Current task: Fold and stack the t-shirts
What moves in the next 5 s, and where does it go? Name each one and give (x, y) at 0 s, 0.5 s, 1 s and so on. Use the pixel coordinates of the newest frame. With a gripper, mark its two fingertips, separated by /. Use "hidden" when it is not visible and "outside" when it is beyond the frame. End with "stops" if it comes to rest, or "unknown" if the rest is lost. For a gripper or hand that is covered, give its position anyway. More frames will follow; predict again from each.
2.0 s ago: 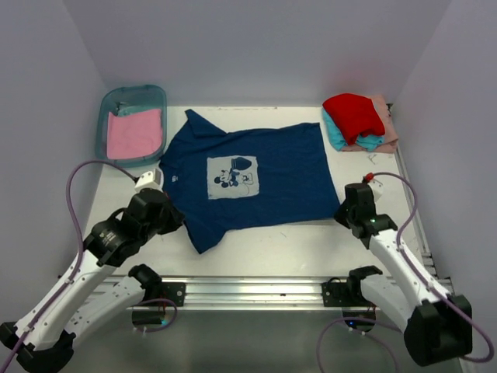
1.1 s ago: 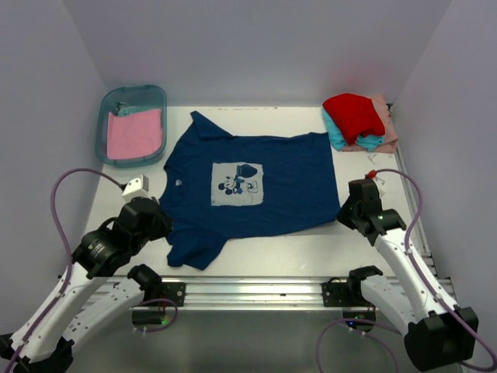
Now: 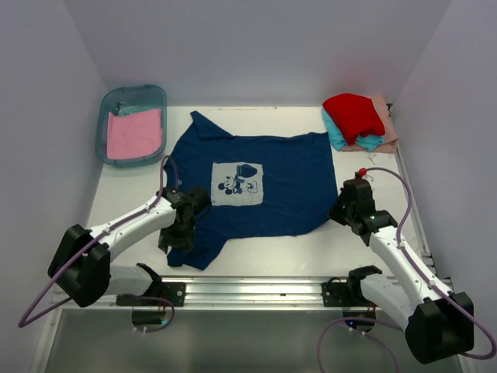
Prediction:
navy blue t-shirt with cartoon print: (248, 187) (248, 187) (248, 187) (248, 184) (248, 181) (248, 177) (247, 173) stops
robot's left gripper: (167, 252)/(183, 253) (171, 260)/(188, 263) (182, 260)/(183, 260) (195, 225)/(195, 225) (185, 219)/(185, 219) (183, 200)/(183, 200) (183, 189)/(183, 189) (186, 177)/(186, 177) (184, 177)/(184, 177) (171, 163)/(197, 160) (194, 198)/(194, 198)
robot's right gripper: (329, 211)/(330, 211) (329, 211)/(329, 211) (329, 211)/(329, 211) (331, 212)/(331, 212) (335, 210)/(335, 210) (337, 200)/(337, 200) (336, 188)/(336, 188) (335, 185)/(335, 185) (334, 182)/(334, 182) (325, 166)/(348, 178) (309, 185)/(309, 185)

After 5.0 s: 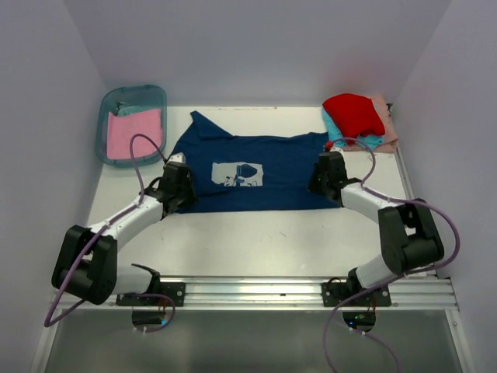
navy blue t-shirt with cartoon print: (247, 171) (247, 171) (250, 178) (248, 191) (246, 196) stops
robot's left gripper: (194, 198)/(194, 198) (192, 199)/(192, 199) (193, 206)/(193, 206) (194, 233)/(194, 233) (185, 197)/(190, 195) (158, 192)/(181, 179) (149, 194)/(174, 179) (147, 195)/(172, 179) (146, 196)/(171, 180) (148, 198)/(174, 183) (152, 201)/(178, 187)
robot's right gripper: (309, 185)/(309, 185) (302, 195)/(302, 195) (309, 206)/(309, 206) (312, 214)/(312, 214) (254, 201)/(266, 197) (203, 219)/(213, 212) (189, 224)/(197, 218) (194, 225)/(200, 221) (198, 223)/(199, 222) (199, 220)/(199, 220) (211, 198)/(211, 197)

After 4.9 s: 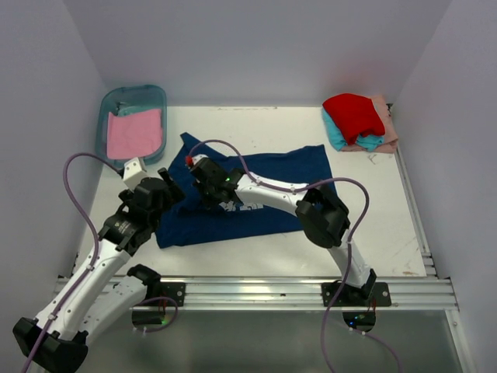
robot's left gripper: (151, 200)/(177, 186) (162, 204)/(188, 194) (169, 205)/(195, 197) (174, 205)/(199, 198) (179, 193)/(200, 188) (188, 179)/(199, 177) (187, 186)/(195, 184) (190, 185)/(190, 185) (182, 181)/(182, 181) (169, 188)/(190, 182) (183, 152)/(205, 144)
robot's right gripper: (208, 202)/(208, 202) (224, 181)/(224, 181) (220, 179)/(221, 179) (223, 186)/(239, 181) (234, 181)/(254, 175) (268, 189)/(268, 189) (269, 188)/(270, 188) (270, 188)/(270, 188) (270, 188)/(270, 188) (265, 189)/(280, 185) (270, 186)/(290, 183)

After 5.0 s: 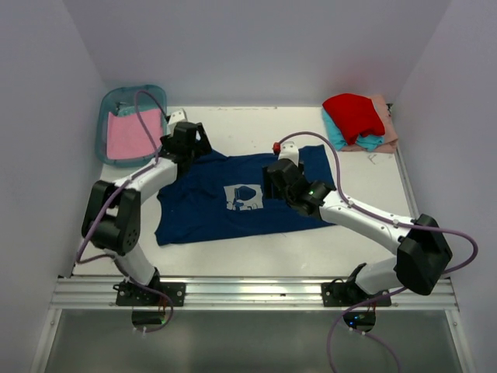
robot's left gripper: (181, 153)/(204, 144) (177, 136)/(197, 127) (175, 141)/(192, 131) (178, 138)/(185, 133) (181, 135)/(183, 134) (183, 138)/(183, 138) (180, 124)/(180, 124) (185, 127)/(185, 127) (186, 119)/(186, 119) (190, 122)/(190, 122) (191, 123)/(191, 123)
robot's right gripper: (269, 185)/(289, 182) (279, 191)/(297, 188) (282, 193)/(298, 191) (285, 195)/(300, 193) (287, 195)/(300, 193) (291, 192)/(302, 192) (301, 182)/(315, 183) (299, 158)/(316, 162) (241, 167)/(252, 164) (206, 182)/(216, 176) (208, 185)/(218, 173)

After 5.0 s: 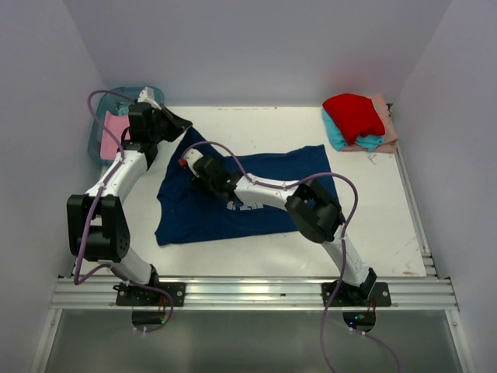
robot's left gripper: (191, 123)/(191, 123) (191, 123)/(191, 123) (192, 125)/(192, 125) (192, 125)/(192, 125) (191, 125)/(191, 125) (191, 125)/(191, 125) (191, 122)/(191, 122) (191, 123)/(191, 123) (191, 124)/(191, 124) (190, 128)/(190, 128) (179, 162)/(179, 162)
robot's right gripper: (208, 185)/(218, 173) (198, 172)/(209, 156) (191, 167)/(199, 157) (204, 165)/(204, 164) (211, 166)/(217, 161) (197, 160)/(206, 150) (194, 166)/(204, 155) (196, 160)/(197, 160) (208, 164)/(208, 164) (221, 163)/(222, 163) (229, 163)/(230, 163)

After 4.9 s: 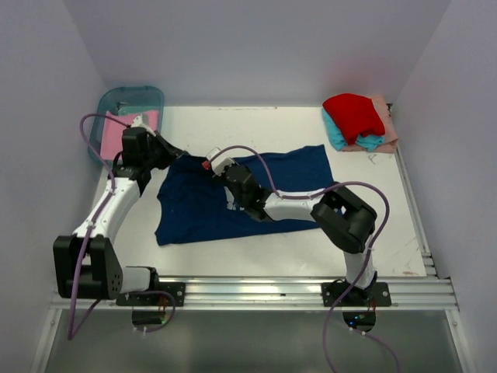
robot's left gripper: (181, 152)/(181, 152) (175, 182)/(175, 182) (170, 198)/(170, 198) (177, 208)/(179, 208) (191, 212)/(196, 209) (201, 213)/(206, 211) (193, 207)/(198, 204) (194, 210)/(200, 207) (197, 210)/(201, 207) (199, 205)/(199, 205) (195, 202)/(195, 202)
robot's right gripper: (229, 163)/(229, 163) (228, 172)/(229, 172) (232, 186)/(232, 186) (226, 199)/(238, 186) (257, 157)/(284, 148) (306, 141)/(333, 142) (308, 144)/(333, 145) (309, 144)/(333, 145) (315, 147)/(331, 149) (318, 128)/(335, 133) (316, 137)/(328, 142)

